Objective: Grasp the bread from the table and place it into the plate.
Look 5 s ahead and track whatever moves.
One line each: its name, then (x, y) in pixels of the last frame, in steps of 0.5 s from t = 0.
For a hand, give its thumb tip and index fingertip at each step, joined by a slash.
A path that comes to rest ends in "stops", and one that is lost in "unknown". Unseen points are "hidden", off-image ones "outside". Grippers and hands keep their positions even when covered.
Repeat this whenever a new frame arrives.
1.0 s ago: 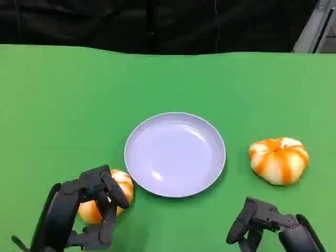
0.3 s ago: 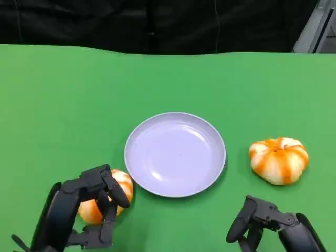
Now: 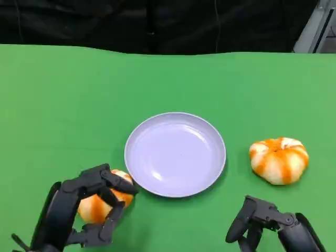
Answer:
orange-striped bread bun: (106, 196) (106, 196) (106, 196) (103, 189) (105, 177) (115, 170) (147, 149) (170, 153) (176, 166) stops
left robot hand: (122, 203)/(136, 192) (123, 227)/(117, 151) (117, 221)/(117, 153) (106, 208)/(121, 172) (112, 190)/(120, 165) (121, 190)/(130, 161) (148, 169)/(162, 142) (171, 173)/(188, 135) (174, 187)/(191, 129) (169, 193)/(173, 123) (143, 203)/(154, 165)
right robot hand: (242, 238)/(228, 241) (239, 238)/(226, 240) (238, 239)/(224, 242) (237, 240)/(223, 243) (237, 239)/(222, 242) (236, 240)/(221, 244) (238, 246)/(223, 249) (236, 248)/(221, 251) (234, 249)/(219, 251) (235, 251)/(220, 251) (239, 249)/(224, 251)

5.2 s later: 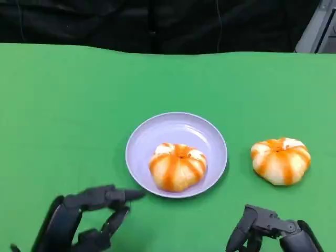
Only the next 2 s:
left robot hand: (128, 208)/(145, 194) (112, 216)/(132, 220) (109, 211)/(124, 214) (110, 209)/(125, 212) (112, 209)/(126, 212)
right robot hand: (242, 248)/(227, 251) (249, 246)/(235, 249) (246, 244)/(232, 248) (245, 243)/(231, 246) (245, 240)/(231, 243)

